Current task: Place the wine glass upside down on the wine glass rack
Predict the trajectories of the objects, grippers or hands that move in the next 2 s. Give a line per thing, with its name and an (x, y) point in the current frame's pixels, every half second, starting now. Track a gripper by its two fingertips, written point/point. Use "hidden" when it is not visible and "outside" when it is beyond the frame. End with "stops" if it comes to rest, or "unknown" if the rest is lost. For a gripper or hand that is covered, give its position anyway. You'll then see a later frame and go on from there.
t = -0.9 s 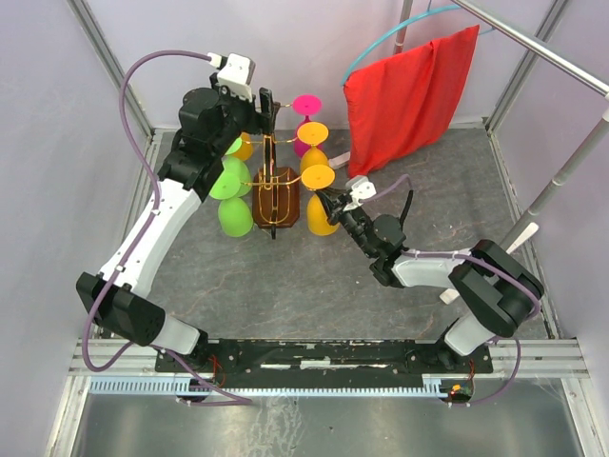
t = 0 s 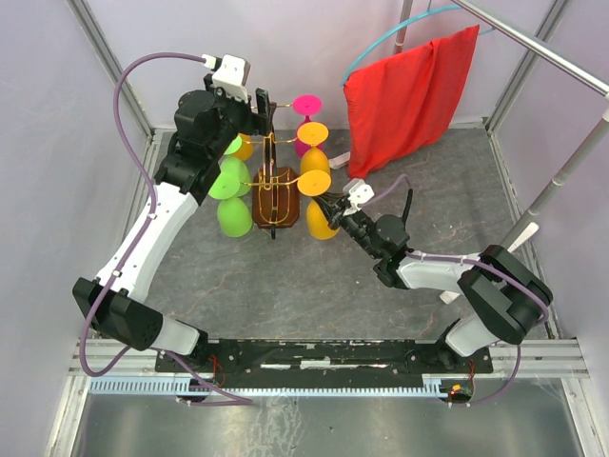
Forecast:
robot's left gripper: (244, 94)/(274, 103) (241, 94)/(276, 104) (231, 90)/(263, 93) (185, 106)/(212, 98) (172, 132)/(199, 119)
robot's right gripper: (313, 192)/(313, 192) (304, 201)/(314, 192) (324, 202)/(349, 187) (348, 199)/(378, 188) (388, 168)/(419, 168)

